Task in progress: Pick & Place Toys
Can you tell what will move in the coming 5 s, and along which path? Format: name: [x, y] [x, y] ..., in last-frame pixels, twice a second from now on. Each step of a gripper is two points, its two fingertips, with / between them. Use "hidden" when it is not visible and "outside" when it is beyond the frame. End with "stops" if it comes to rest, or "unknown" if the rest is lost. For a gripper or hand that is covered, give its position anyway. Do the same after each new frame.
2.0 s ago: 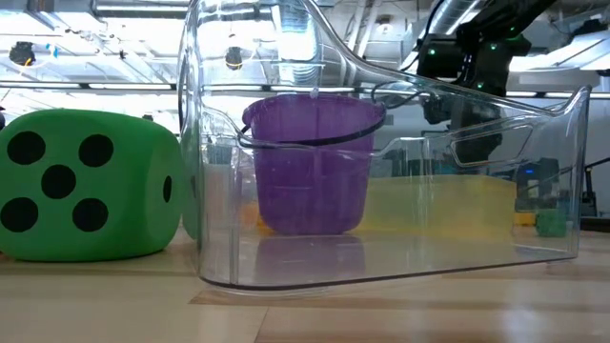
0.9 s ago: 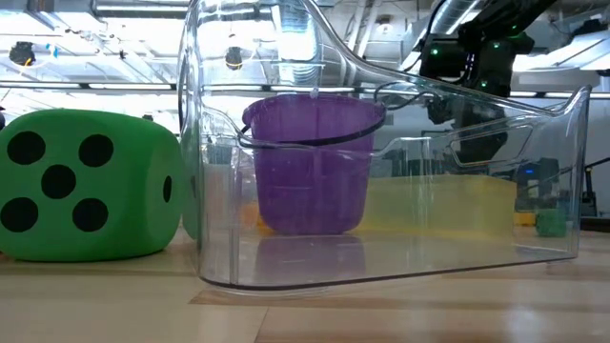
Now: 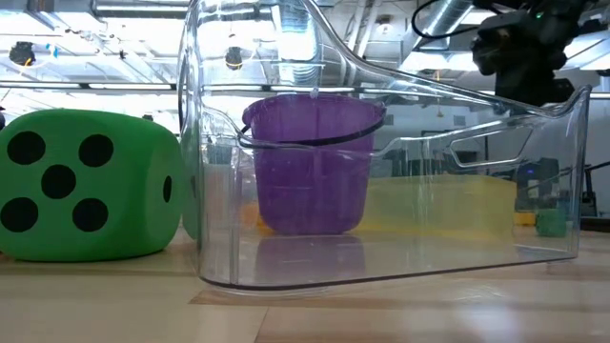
small blue toy: hidden hidden hidden hidden hidden hidden hidden hidden hidden [607, 123] [559, 118]
robot's right gripper: [499, 113]/[511, 126] [501, 111]/[514, 124] outside outside outside outside outside outside outside outside [529, 108]/[555, 125]

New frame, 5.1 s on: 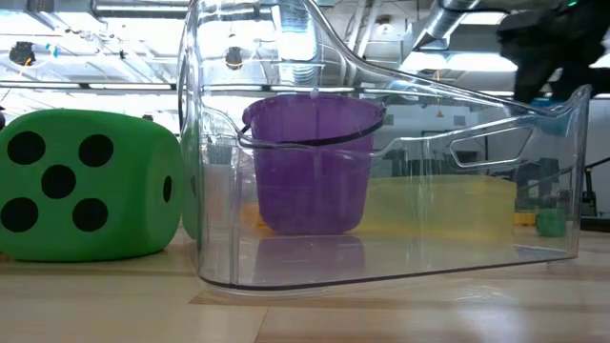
small blue toy: [543, 116] [481, 149] hidden hidden hidden hidden hidden hidden hidden hidden hidden
robot's right gripper: [514, 113]/[538, 128] [457, 147]/[477, 159] [457, 183]/[475, 189] [463, 185]/[481, 189] [465, 183]/[486, 188] [455, 142]/[480, 156] [437, 42]/[452, 77] [444, 15]/[453, 54] [443, 8]/[450, 48] [443, 7]/[449, 47] outside/[452, 38]

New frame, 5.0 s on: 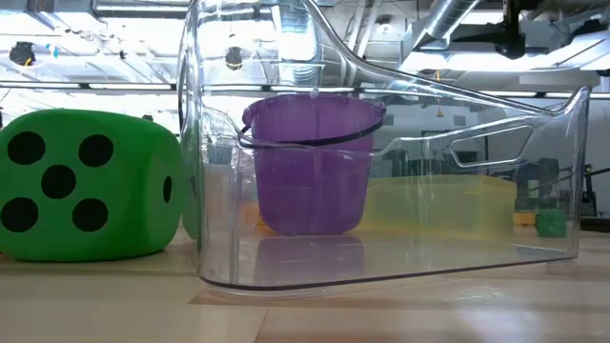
robot's left gripper: outside outside outside outside [109, 10]/outside [132, 80]/[58, 9] [154, 107]/[101, 64] [154, 122]/[101, 82] [151, 143]/[95, 106] [148, 141]/[89, 103] [143, 141]/[74, 104]
robot's right gripper: outside/[452, 38] outside/[461, 15] outside outside outside outside outside outside outside stops

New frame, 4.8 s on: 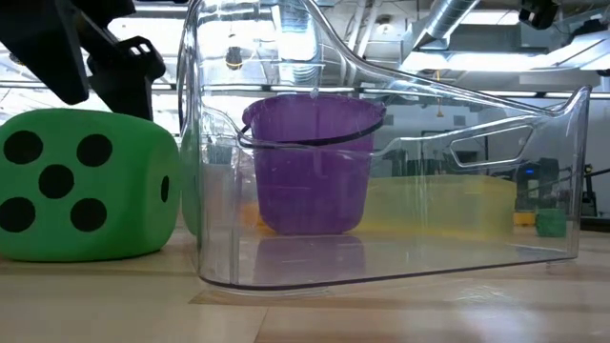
green foam die: [82, 185] [81, 185] [79, 185] [79, 185] [77, 185] hidden hidden hidden hidden [321, 55] [309, 67]
robot's left gripper: [145, 140]/[81, 104] [143, 144]/[74, 108] [136, 164]/[65, 132] [133, 178]/[60, 157] [112, 200]/[34, 182] [76, 131]/outside outside outside [348, 0]/outside [300, 90]/[360, 24] [284, 106]/[344, 52]

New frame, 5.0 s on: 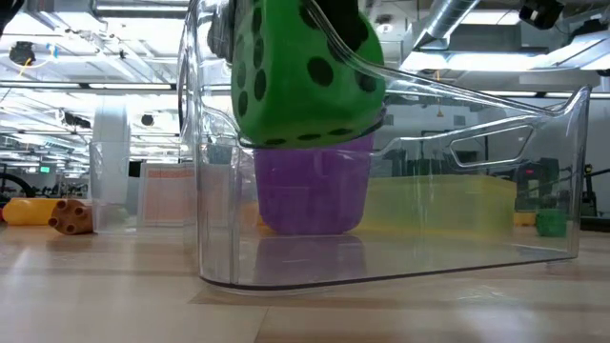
green foam die: [308, 68] [300, 64] [301, 64] [304, 65] [346, 50] [352, 44] [360, 30] [355, 31] [336, 37] [323, 33] [329, 55]
robot's left gripper: [284, 104]/[344, 50] [271, 103]/[322, 43] [282, 100]/[347, 37] [289, 104]/[352, 37] [323, 91]/[381, 16] [325, 90]/[384, 16] [336, 67]/outside [336, 69]/outside [323, 79]/[382, 4] [309, 61]/outside [321, 54]/outside

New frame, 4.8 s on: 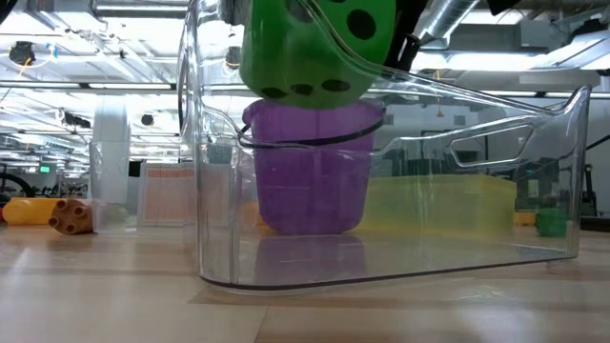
green foam die: [318, 29] [345, 96] [372, 163] [405, 182] [405, 182] [420, 179] [436, 176] [448, 177] [454, 184] [457, 189] [457, 189]
robot's left gripper: [314, 56]/outside [323, 57]/outside [321, 33]/outside [320, 1]/outside outside [334, 82]/[335, 81] [391, 119]/[391, 119] [413, 115]/[413, 115] [423, 50]/[423, 50] [342, 62]/[342, 62] [320, 117]/[320, 117]
robot's right gripper: outside outside [373, 10]/[373, 10] outside outside outside outside outside outside outside outside

